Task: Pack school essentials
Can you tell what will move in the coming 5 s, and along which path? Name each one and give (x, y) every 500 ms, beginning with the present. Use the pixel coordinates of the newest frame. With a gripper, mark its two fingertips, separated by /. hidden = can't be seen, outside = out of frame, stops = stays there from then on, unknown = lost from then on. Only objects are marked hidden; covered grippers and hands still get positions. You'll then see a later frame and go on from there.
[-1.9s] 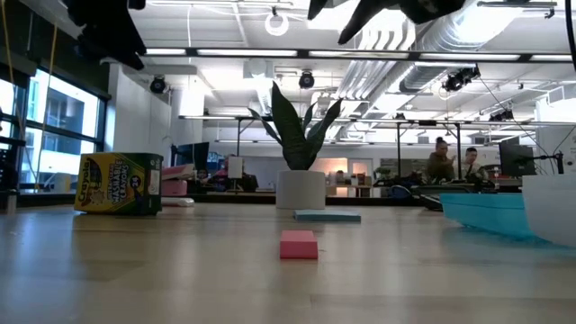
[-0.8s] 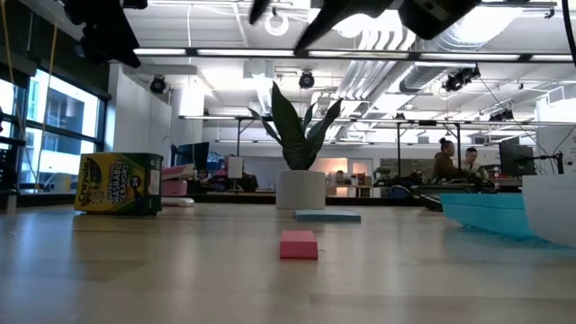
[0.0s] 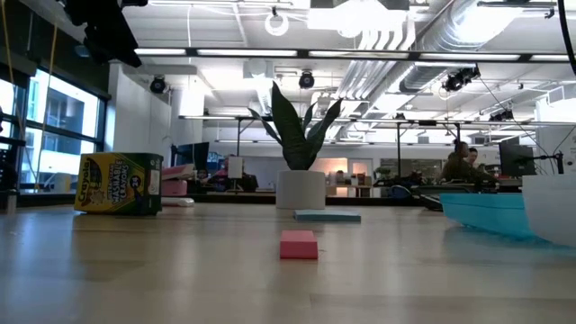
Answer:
pink eraser: (299, 245) (299, 245) (299, 245) (299, 245) (299, 245) (301, 245) (311, 232) (324, 187) (377, 228) (429, 269) (429, 269)
robot's right gripper: outside outside/(257, 26) (269, 143)/(314, 156) (272, 216)/(319, 225) (282, 234)/(328, 242) (300, 252)/(334, 255) (302, 227)/(311, 228) (323, 159)/(324, 159) (329, 157)/(329, 157) (388, 125)/(388, 125) (367, 65)/(388, 74)

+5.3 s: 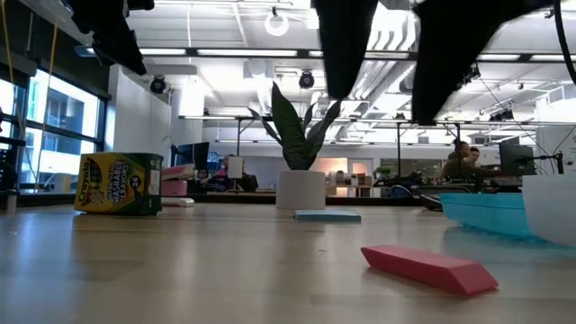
pink eraser: (429, 269) (429, 269) (414, 271) (403, 272) (418, 193) (513, 81) hidden hidden hidden hidden hidden
robot's right gripper: (351, 94)/(425, 116) (374, 231)/(465, 226) (389, 306)/(459, 293) (421, 308)/(436, 305) (409, 177)/(426, 179) (514, 53)/(527, 54) outside outside outside (512, 59)/(570, 78) (368, 72)/(412, 92)

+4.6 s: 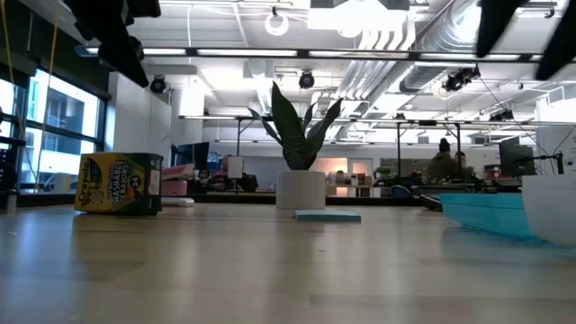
robot's left gripper: (148, 83)/(142, 67) (146, 70)/(133, 54) (129, 30)/(115, 1) (129, 35)/(114, 4) (141, 55)/(139, 50) (145, 73)/(145, 72) stops
robot's right gripper: (481, 58)/(535, 78) (344, 74)/(385, 94) (274, 76)/(304, 97) (271, 87)/(299, 104) (272, 106)/(298, 120) (275, 117)/(299, 129) (296, 130)/(321, 138) (303, 133)/(329, 140) (299, 147)/(338, 156) (290, 165)/(347, 175) (292, 191)/(352, 197)

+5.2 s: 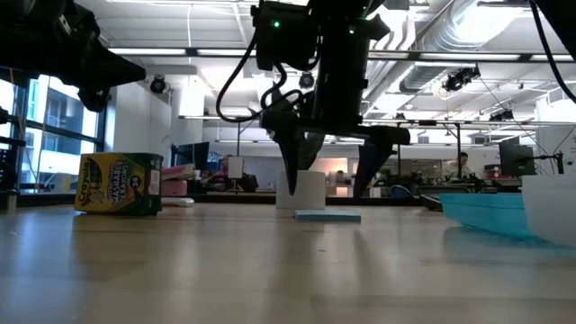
blue sticky note pad: (328, 216) (328, 216) (348, 217) (359, 218) (359, 218) (356, 219) (357, 215) (358, 211) (378, 203) (376, 178) (402, 135)
robot's right gripper: (293, 194)/(354, 200) (288, 206)/(349, 215) (310, 215)/(373, 218) (321, 213)/(384, 212) (322, 210)/(384, 209) (323, 221)/(387, 219) (324, 226)/(386, 223) (328, 222)/(382, 221) (338, 214)/(400, 216) (332, 180)/(401, 193) (355, 139)/(430, 150)

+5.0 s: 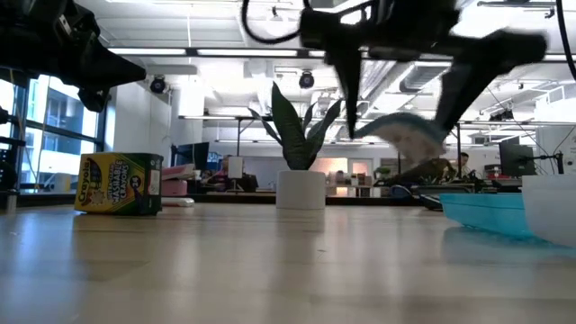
blue sticky note pad: (402, 135) (488, 94) (560, 87) hidden hidden hidden hidden hidden hidden hidden hidden
robot's right gripper: (355, 139)/(430, 150) (431, 105)/(530, 108) outside outside outside outside outside outside outside outside (541, 135)/outside

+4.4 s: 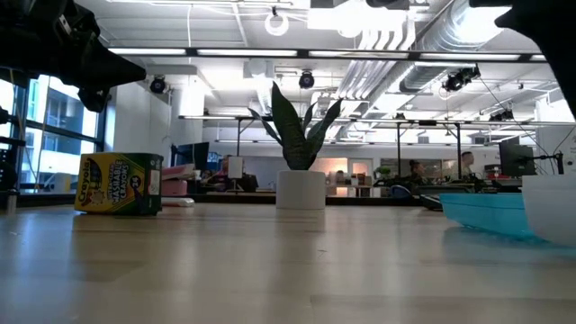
robot's right gripper: outside (546, 135)/outside (499, 134)/outside (437, 129)/(571, 146) (381, 124)/(498, 151) (322, 113)/(428, 150) (270, 111)/(358, 150) (239, 107)/(315, 148) (220, 99)/(290, 142) (195, 78)/(258, 128) (202, 59)/(260, 100)

